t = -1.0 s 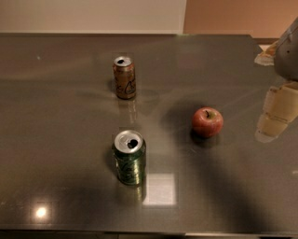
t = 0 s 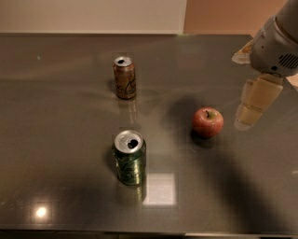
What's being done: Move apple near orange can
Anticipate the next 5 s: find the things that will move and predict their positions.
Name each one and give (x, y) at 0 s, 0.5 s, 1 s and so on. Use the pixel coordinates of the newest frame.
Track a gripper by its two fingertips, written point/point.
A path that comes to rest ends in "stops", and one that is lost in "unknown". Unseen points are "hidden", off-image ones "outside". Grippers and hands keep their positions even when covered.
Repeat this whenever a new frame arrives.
red apple: (208, 122) (208, 122) (208, 122) (208, 122) (208, 122) (208, 125) (208, 127) (206, 121) (202, 111) (182, 97) (168, 90)
robot gripper: (240, 128)/(234, 59) (228, 134)/(219, 70) (218, 142)/(207, 81) (215, 149)/(203, 88) (215, 154)/(202, 93) (212, 148)/(203, 104) (210, 142)/(203, 114) (207, 135)/(201, 108) (202, 125)/(197, 97) (182, 109)/(178, 84) (169, 101)/(165, 77)

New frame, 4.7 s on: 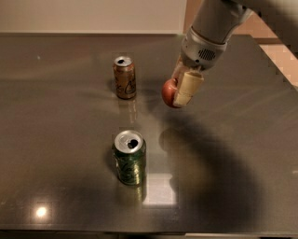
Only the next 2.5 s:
red apple: (177, 93) (163, 88) (156, 86) (152, 86) (150, 88) (149, 90)
robot gripper: (177, 105)/(173, 80) (164, 99)/(161, 76) (157, 96)/(155, 74) (153, 96)/(150, 74) (151, 98)/(149, 76) (154, 105)/(148, 69)

